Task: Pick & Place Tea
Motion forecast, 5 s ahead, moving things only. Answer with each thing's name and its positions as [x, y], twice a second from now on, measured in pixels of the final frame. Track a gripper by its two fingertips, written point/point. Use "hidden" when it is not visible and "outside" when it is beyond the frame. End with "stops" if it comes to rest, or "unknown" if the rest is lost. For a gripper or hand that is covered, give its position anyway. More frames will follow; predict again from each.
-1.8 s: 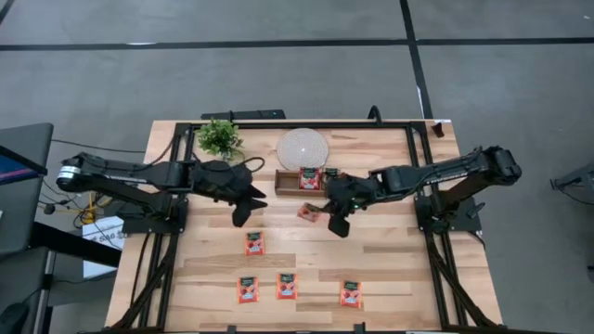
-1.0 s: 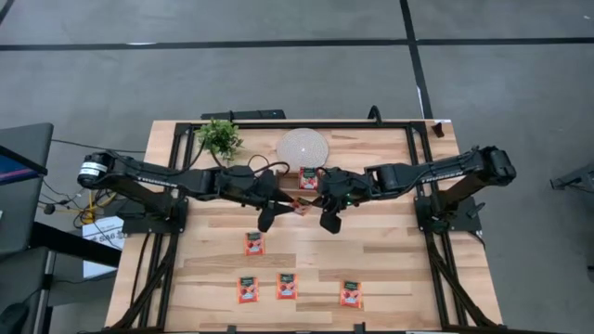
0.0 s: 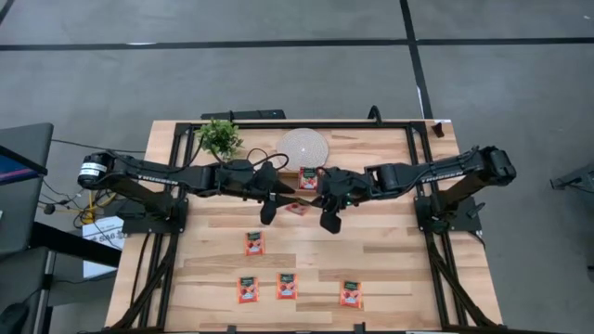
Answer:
orange tea packet: [298, 206] [297, 206] [296, 206] [295, 207] [296, 205] [296, 198] [292, 182] [290, 173] stops
robot's left gripper: [296, 191]/[297, 199] [297, 190]/[298, 198] [297, 193]/[298, 199] [297, 196]/[297, 196] [297, 194]/[297, 194] [297, 189]/[297, 189] [291, 169]/[291, 169] [283, 159]/[283, 159] [289, 162]/[289, 162] stops
robot's right gripper: [311, 205]/[311, 205] [310, 204]/[310, 204] [309, 204]/[309, 204] [308, 204]/[308, 204] [308, 202]/[308, 202] [313, 206]/[314, 202] [333, 206]/[334, 201] [346, 193]/[348, 188] [353, 191]/[355, 187] stops

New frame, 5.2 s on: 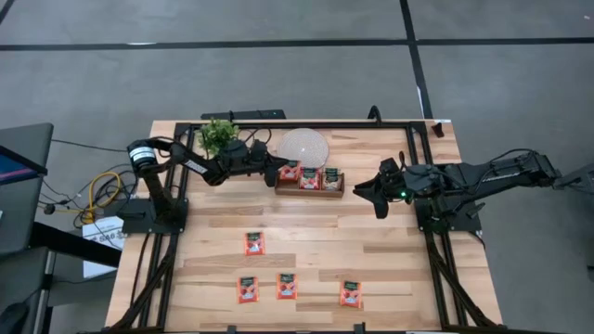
robot's left gripper: [289, 161]/[289, 161] [289, 161]/[289, 161] [288, 160]/[288, 161] [287, 160]/[289, 163] [282, 182]/[282, 185] [250, 214]/[251, 217] [251, 228]/[252, 231] stops
robot's right gripper: [353, 191]/[354, 188] [353, 191]/[354, 188] [353, 191]/[354, 188] [353, 192]/[354, 188] [353, 195]/[354, 192] [353, 195]/[354, 191] [352, 196]/[353, 192] [354, 196]/[355, 191] [362, 205]/[362, 200] [363, 200]/[363, 196] [363, 199]/[363, 195]

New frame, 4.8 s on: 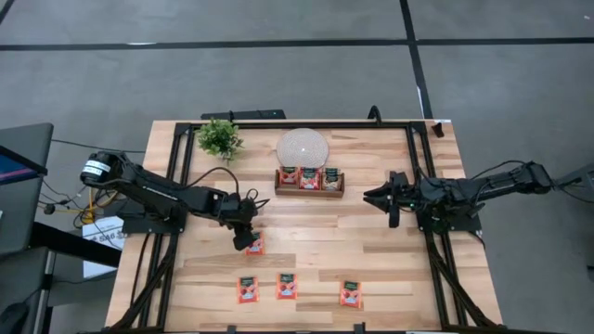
robot's left gripper: [252, 226]/[253, 229] [254, 230]/[255, 233] [253, 231]/[255, 235] [254, 230]/[255, 235] [253, 228]/[255, 236] [252, 228]/[254, 236] [253, 229]/[253, 230] [257, 214]/[257, 214] [276, 182]/[276, 182] [285, 167]/[285, 167] [289, 171]/[289, 171]

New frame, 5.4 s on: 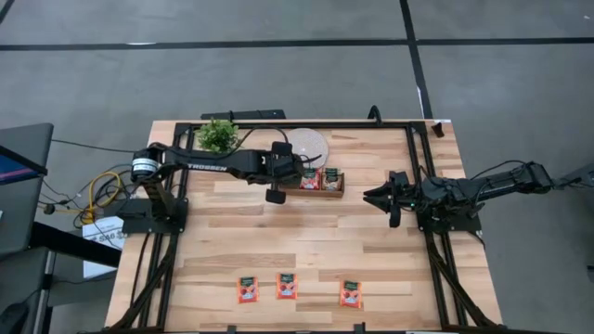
robot's left gripper: [289, 171]/[289, 171] [288, 173]/[288, 173] [288, 171]/[288, 171] [287, 175]/[287, 175] [287, 173]/[287, 173] [287, 172]/[287, 174] [281, 176]/[281, 181] [247, 231]/[246, 236] [244, 264]/[244, 268] [253, 268]/[253, 272] [250, 272]/[250, 277]

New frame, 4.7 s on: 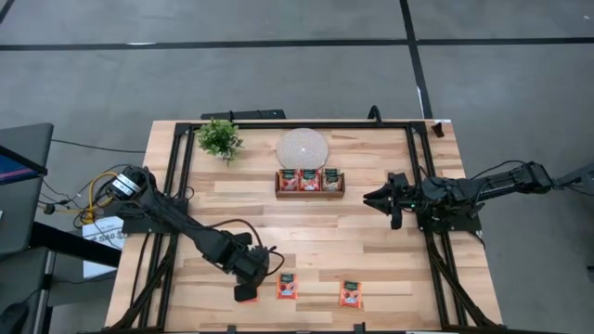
robot's left gripper: [254, 270]/[254, 275] [249, 271]/[249, 278] [249, 275]/[249, 284] [249, 272]/[249, 281] [248, 276]/[248, 282] [245, 274]/[245, 274] [244, 260]/[244, 260] [261, 222]/[261, 222] [286, 173]/[286, 173] [290, 159]/[290, 159] [290, 165]/[290, 165]

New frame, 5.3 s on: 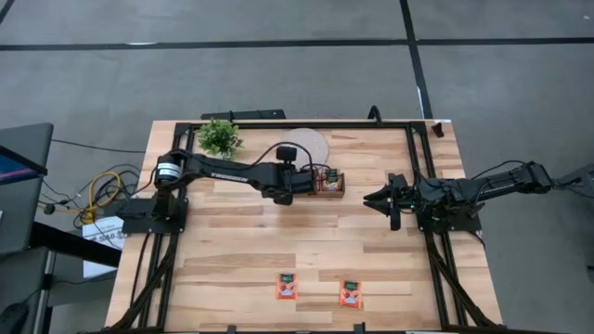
robot's left gripper: [289, 168]/[289, 168] [291, 171]/[291, 171] [291, 172]/[291, 172] [290, 172]/[290, 172] [290, 173]/[290, 173] [289, 169]/[289, 175] [289, 196]/[291, 202] [284, 244]/[284, 250] [288, 263]/[288, 270] [289, 267]/[289, 274] [288, 270]/[288, 277]

